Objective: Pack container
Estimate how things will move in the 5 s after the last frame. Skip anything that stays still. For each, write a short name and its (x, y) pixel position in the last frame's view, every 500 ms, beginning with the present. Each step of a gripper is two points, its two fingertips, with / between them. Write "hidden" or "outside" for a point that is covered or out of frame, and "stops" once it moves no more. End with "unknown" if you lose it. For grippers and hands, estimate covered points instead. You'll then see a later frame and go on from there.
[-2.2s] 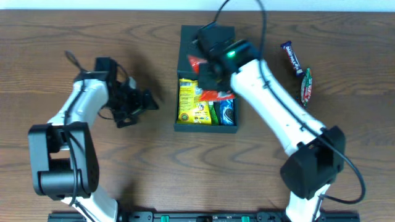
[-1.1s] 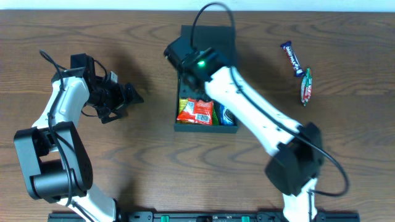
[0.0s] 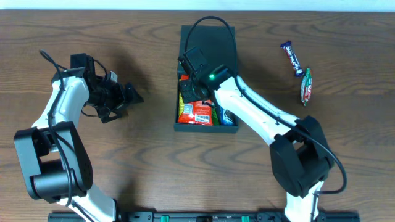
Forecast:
green and red candy bar: (306, 86) (306, 86) (306, 86) (306, 86) (306, 86) (309, 79) (314, 69) (318, 59) (237, 93) (217, 105) (218, 105)
right gripper: (187, 99)/(196, 97) (201, 98)/(208, 96) (235, 83)/(245, 85) (287, 52)/(301, 60) (300, 69)/(312, 73) (305, 70)/(314, 72) (310, 63)/(318, 65) (314, 56)/(321, 58) (234, 91)/(241, 91) (232, 84)/(246, 84) (276, 51)/(293, 52)

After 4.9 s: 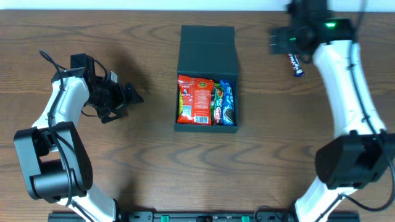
dark blue chocolate bar: (293, 59) (293, 59) (293, 59) (292, 59) (290, 51) (275, 51) (239, 87) (223, 103) stops
left gripper: (143, 99)/(142, 102) (143, 99)/(142, 102) (143, 99)/(142, 102) (143, 100)/(142, 103) (144, 101)/(143, 104) (144, 101)/(143, 104) (144, 101)/(143, 104) (144, 101)/(143, 104) (148, 76)/(147, 79) (155, 35)/(154, 38) (161, 44)/(160, 47)
right gripper: (273, 48)/(290, 49) (288, 64)/(302, 62) (286, 68)/(301, 65) (287, 67)/(299, 65) (288, 56)/(294, 55) (271, 55)/(278, 54) (235, 89)/(242, 89) (219, 102)/(228, 102) (236, 83)/(244, 85) (267, 54)/(270, 56) (253, 57)/(255, 60)

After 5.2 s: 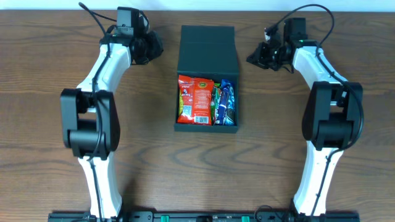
dark green box with hinged lid: (207, 79) (207, 79) (206, 76) (204, 69) (202, 67) (204, 80) (206, 99) (205, 102) stops
left gripper: (163, 48)/(162, 51) (173, 61)/(172, 64) (175, 55)/(174, 58) (169, 40)/(169, 44) (166, 30)/(166, 34) (167, 38)/(167, 42) (168, 56)/(168, 59) (162, 76)/(162, 79) (160, 121)/(159, 124) (163, 153)/(162, 156) (163, 156)/(162, 159)
right gripper: (247, 59)/(249, 61) (238, 63)/(239, 66) (235, 57)/(236, 62) (233, 47)/(234, 56) (235, 37)/(235, 48) (239, 40)/(241, 50) (247, 58)/(253, 64) (266, 73)/(268, 77) (273, 129)/(275, 133) (264, 165)/(266, 169) (256, 168)/(257, 171)

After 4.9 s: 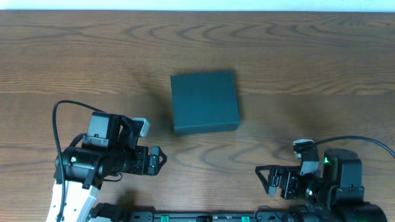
left gripper: (166, 157)/(165, 160) (144, 148)/(143, 151) (117, 136)/(115, 140) (121, 139)/(119, 142) stops
right gripper: (256, 168)/(257, 171) (256, 168)/(257, 171) (256, 168)/(257, 171) (256, 168)/(257, 171) (256, 168)/(257, 171) (256, 168)/(257, 171) (257, 165)/(258, 169) (263, 156)/(263, 160) stops

